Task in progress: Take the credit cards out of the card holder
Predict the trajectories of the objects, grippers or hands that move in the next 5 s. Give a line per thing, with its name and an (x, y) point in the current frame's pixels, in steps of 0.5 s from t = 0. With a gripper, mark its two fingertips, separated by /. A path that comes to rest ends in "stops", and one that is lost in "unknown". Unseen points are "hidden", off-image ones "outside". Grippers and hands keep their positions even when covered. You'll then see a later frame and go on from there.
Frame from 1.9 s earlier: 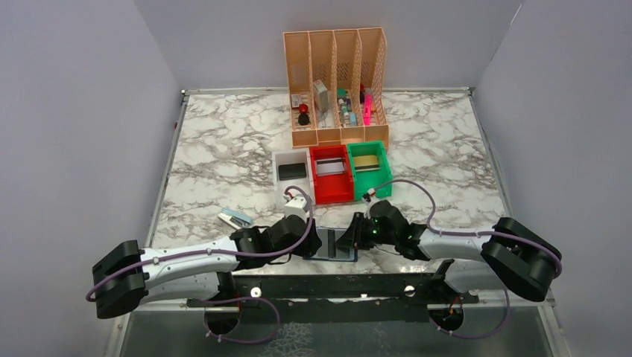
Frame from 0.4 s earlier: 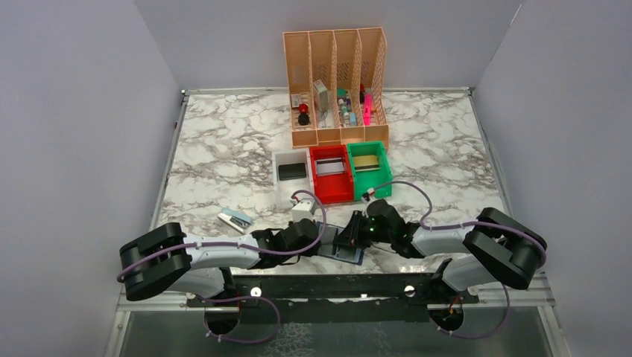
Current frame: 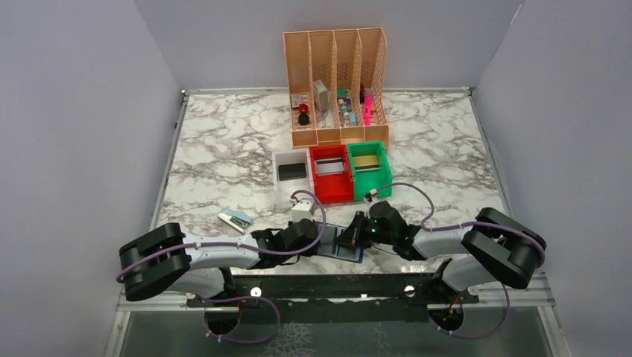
robot's left gripper: (319, 243)/(319, 243) (319, 242)/(319, 242) (319, 242)/(319, 242) (318, 242)/(318, 242) (318, 242)/(318, 242) (311, 244)/(314, 245) (311, 241)/(324, 244) (317, 234)/(334, 240) stops

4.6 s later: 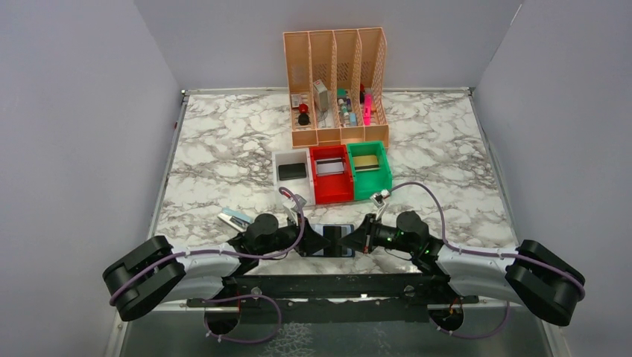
black credit card: (332, 242) (333, 242) (334, 243) (334, 244) (337, 238) (340, 227) (336, 208) (325, 181) (300, 163) (286, 172) hidden
robot's left gripper: (328, 240)/(331, 242) (329, 240)/(331, 241) (330, 240)/(331, 241) (330, 240)/(332, 241) (326, 240)/(331, 244) (307, 215)/(325, 221) (269, 207)/(297, 209) (245, 209)/(273, 202) stops
robot's right gripper: (338, 241)/(338, 241) (338, 243)/(338, 243) (338, 244)/(338, 243) (337, 244)/(338, 244) (338, 242)/(338, 242) (345, 229)/(345, 229) (341, 209)/(341, 209) (326, 182)/(326, 182) (300, 165)/(300, 165) stops

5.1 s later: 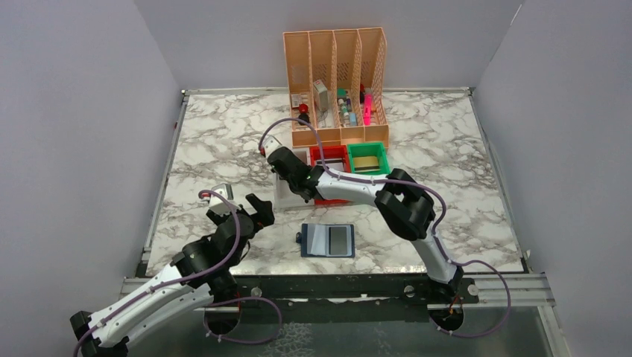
robot's left gripper: (243, 211)/(269, 202) (242, 211)/(267, 202) (243, 213)/(269, 204) (267, 212)/(287, 208) (309, 224)/(322, 226) (324, 231)/(335, 233) (325, 231)/(336, 234) (321, 238)/(328, 239) stops
robot's right gripper: (295, 166)/(296, 165) (291, 172)/(296, 166) (286, 175)/(293, 168) (320, 189)/(331, 186) (346, 222)/(352, 222) (347, 231)/(350, 231) (342, 235)/(345, 235) (343, 234)/(343, 234) stops

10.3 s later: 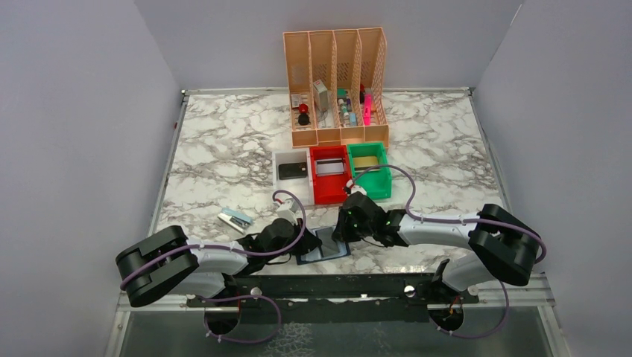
black credit card: (329, 243) (327, 243) (324, 244) (322, 244) (320, 243) (320, 243) (320, 243) (319, 243) stops
robot's left gripper: (321, 241)/(321, 241) (319, 240)/(319, 240) (315, 241)/(315, 241) (315, 240)/(315, 240) (312, 239)/(312, 239) (313, 239)/(313, 239) (312, 240)/(313, 240) (309, 240)/(309, 240) stops

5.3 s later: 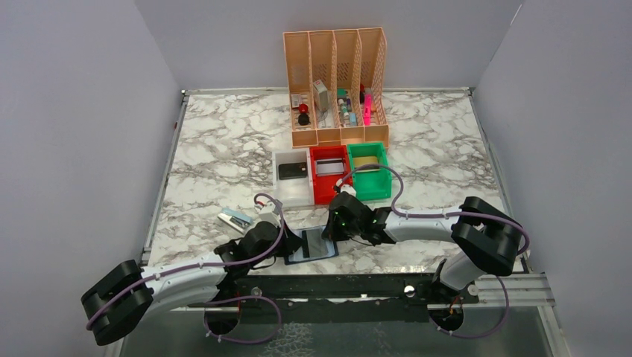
robot's right gripper: (325, 234)/(325, 234) (328, 237)/(330, 237) (318, 240)/(322, 240) (316, 239)/(319, 238) (317, 239)/(320, 238) (318, 239)/(320, 238) (321, 237)/(323, 237) (326, 237)/(330, 237) (319, 249)/(326, 248) stops

